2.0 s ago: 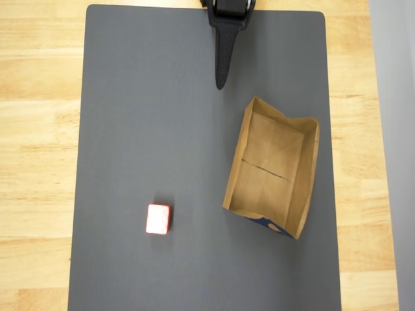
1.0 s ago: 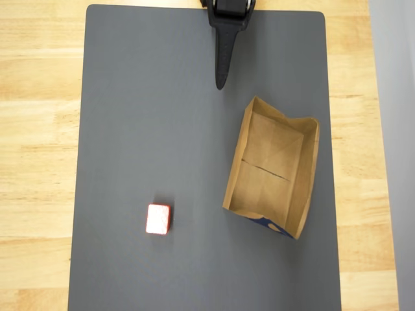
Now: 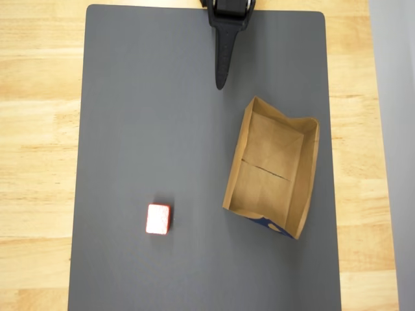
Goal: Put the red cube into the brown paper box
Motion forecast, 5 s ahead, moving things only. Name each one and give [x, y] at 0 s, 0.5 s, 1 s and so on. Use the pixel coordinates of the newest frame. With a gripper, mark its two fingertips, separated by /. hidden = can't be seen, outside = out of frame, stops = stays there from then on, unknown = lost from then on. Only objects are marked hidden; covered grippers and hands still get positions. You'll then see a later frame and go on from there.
black robot gripper: [220, 89]/[220, 86] [220, 89]/[220, 86] [217, 91]/[217, 88] [215, 93]/[215, 90] [213, 95]/[213, 93] [188, 113]/[188, 110] [149, 185]/[150, 180] [134, 231]/[140, 201] [153, 240]/[158, 203] [155, 238]/[158, 204] [156, 236]/[159, 206]

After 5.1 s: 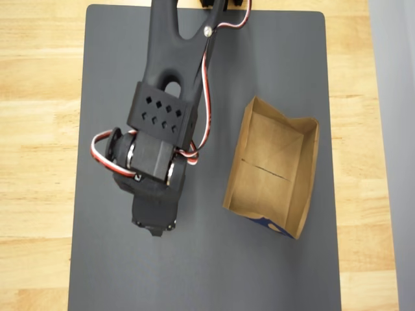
red cube: hidden [174, 203] [229, 169] [267, 154] [263, 170] [243, 208] stops
brown paper box: [273, 167] [273, 167] [273, 167] [273, 167] [273, 169] [272, 176] stops
black robot gripper: [156, 235]/[159, 206] [174, 221]/[175, 193] [233, 189]/[229, 155] [275, 172]/[265, 142] [274, 181]/[264, 150] [265, 189]/[255, 152] [242, 151]/[238, 138] [211, 112]/[210, 109] [219, 99]/[218, 96] [222, 91]/[222, 88] [223, 89]/[223, 87]

